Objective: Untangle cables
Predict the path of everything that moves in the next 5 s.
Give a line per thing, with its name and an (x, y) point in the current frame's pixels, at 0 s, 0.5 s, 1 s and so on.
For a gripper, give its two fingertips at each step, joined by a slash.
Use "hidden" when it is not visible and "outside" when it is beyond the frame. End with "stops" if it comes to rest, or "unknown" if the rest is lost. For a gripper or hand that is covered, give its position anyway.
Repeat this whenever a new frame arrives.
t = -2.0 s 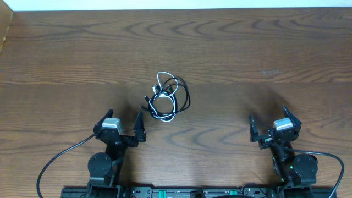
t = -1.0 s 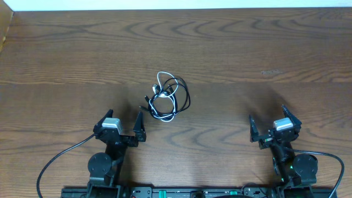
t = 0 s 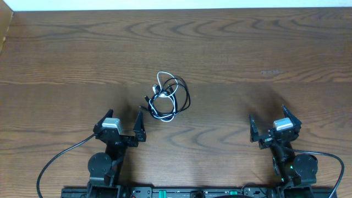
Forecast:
robot's left gripper: (113, 111)/(140, 113) (113, 111)/(140, 113) (113, 111)/(140, 113) (113, 111)/(140, 113) (113, 111)/(140, 113) (113, 111)/(140, 113) (113, 111)/(140, 113) (113, 111)/(140, 113) (113, 111)/(140, 113) (124, 111)/(150, 117) (121, 111)/(149, 120)
robot's right gripper: (250, 116)/(280, 107) (250, 116)/(280, 107) (240, 121)/(269, 106) (236, 124)/(263, 107) (237, 124)/(263, 107) (236, 125)/(262, 107) (235, 125)/(262, 108) (235, 126)/(261, 108) (233, 129)/(258, 109) (234, 129)/(258, 109) (228, 121)/(249, 102)

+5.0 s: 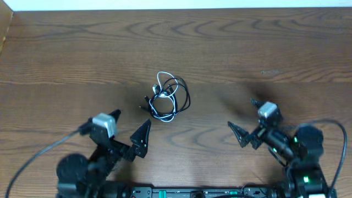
robot's left gripper: (121, 111)/(149, 120) (142, 107)/(165, 108) (148, 114)/(169, 104) (148, 114)/(169, 103) (148, 114)/(169, 103) (151, 105)/(153, 104) (139, 102)/(140, 101) (141, 109)/(142, 108) (145, 114)/(150, 112) (151, 114)/(156, 112) (151, 114)/(158, 111)
robot's right gripper: (228, 121)/(249, 102) (221, 108)/(238, 96) (219, 103)/(235, 93) (219, 101)/(235, 92) (219, 105)/(236, 100) (232, 100)/(232, 100) (238, 101)/(238, 101) (223, 100)/(227, 100) (208, 107)/(218, 107) (200, 104)/(209, 103) (198, 103)/(209, 102)

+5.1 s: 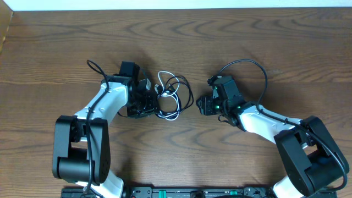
robot's left gripper: (151, 113)/(158, 111) (150, 113)/(158, 110) (149, 112)/(157, 110) (149, 113)/(158, 110) (148, 113)/(159, 110) (148, 113)/(159, 110) (150, 113)/(159, 110) (150, 113)/(160, 110) (153, 112)/(158, 111) (153, 112)/(154, 111) (147, 113)/(148, 112)
robot's right gripper: (198, 103)/(209, 102) (194, 103)/(209, 102) (188, 107)/(199, 105) (188, 109)/(194, 108) (188, 110)/(193, 109) (185, 108)/(192, 106) (181, 106)/(193, 103) (182, 98)/(198, 96) (181, 103)/(191, 100) (183, 106)/(183, 106) (170, 127)/(170, 127)

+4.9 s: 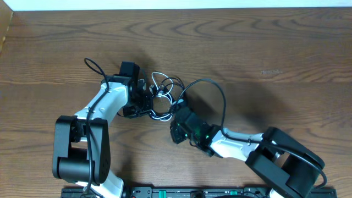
white cable: (161, 97) (161, 98) (160, 98) (160, 98) (162, 98) (164, 98) (166, 101) (167, 103) (167, 103) (172, 107) (177, 112)
black cable: (166, 98) (165, 99) (164, 100) (163, 101) (165, 101) (167, 103) (169, 106) (170, 110) (170, 111) (174, 115) (178, 119)
robot's left gripper: (147, 112)/(148, 112) (144, 113)/(145, 113) (144, 113)/(145, 112) (144, 113)/(145, 112) (145, 112)/(145, 112) (148, 112)/(149, 111) (149, 112)/(153, 111) (141, 113)/(146, 111) (135, 114)/(140, 112) stops
robot's right gripper: (171, 125)/(171, 125) (171, 109)/(171, 109) (170, 102)/(179, 99) (170, 102)/(180, 98) (174, 108)/(176, 108) (179, 113)/(179, 113) (179, 120)/(179, 120) (169, 110)/(173, 108) (169, 119)/(173, 117) (179, 130)/(181, 129) (178, 130)/(181, 127)

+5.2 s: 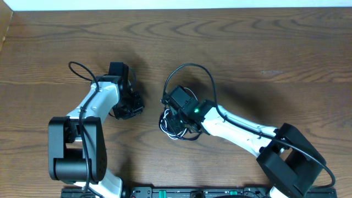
black cable: (180, 120) (180, 120) (181, 120) (183, 119) (184, 117) stops
robot's left gripper: (135, 114)/(140, 112) (135, 114)/(140, 112) (135, 114)/(140, 112) (135, 114)/(140, 112) (139, 113)/(144, 111) (144, 113)/(150, 110) (156, 112)/(167, 110) (164, 115)/(176, 115) (158, 114)/(168, 114) (158, 114)/(167, 114) (159, 116)/(162, 116)
robot's right gripper: (170, 123)/(175, 121) (161, 118)/(165, 116) (160, 123)/(165, 120) (163, 122)/(167, 120) (164, 120)/(164, 120) (160, 117)/(170, 114) (179, 103)/(191, 100) (196, 100)/(214, 99) (196, 102)/(210, 100) (184, 110)/(197, 106) (186, 112)/(202, 108)

